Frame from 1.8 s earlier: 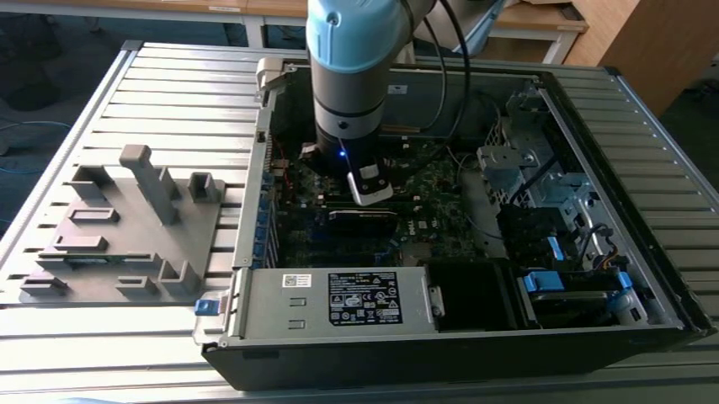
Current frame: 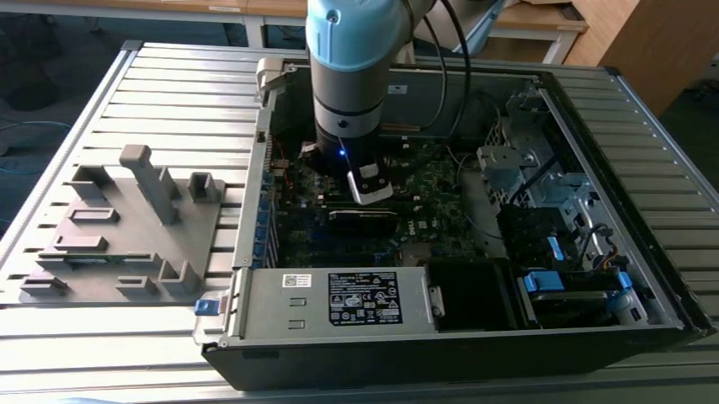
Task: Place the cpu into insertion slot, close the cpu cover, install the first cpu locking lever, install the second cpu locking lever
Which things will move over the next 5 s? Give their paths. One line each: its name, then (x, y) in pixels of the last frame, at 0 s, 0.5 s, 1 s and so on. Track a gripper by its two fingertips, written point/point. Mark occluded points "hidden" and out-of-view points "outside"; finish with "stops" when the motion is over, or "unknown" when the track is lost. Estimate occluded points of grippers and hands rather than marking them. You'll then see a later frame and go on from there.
gripper: (350, 189)/(350, 189) (350, 185)/(350, 185) (350, 182)/(350, 182) (354, 183)/(353, 183) (361, 183)/(360, 183) (363, 177)/(363, 177) (366, 172)/(365, 172) (372, 170)/(371, 170) (378, 170)/(378, 170) stops

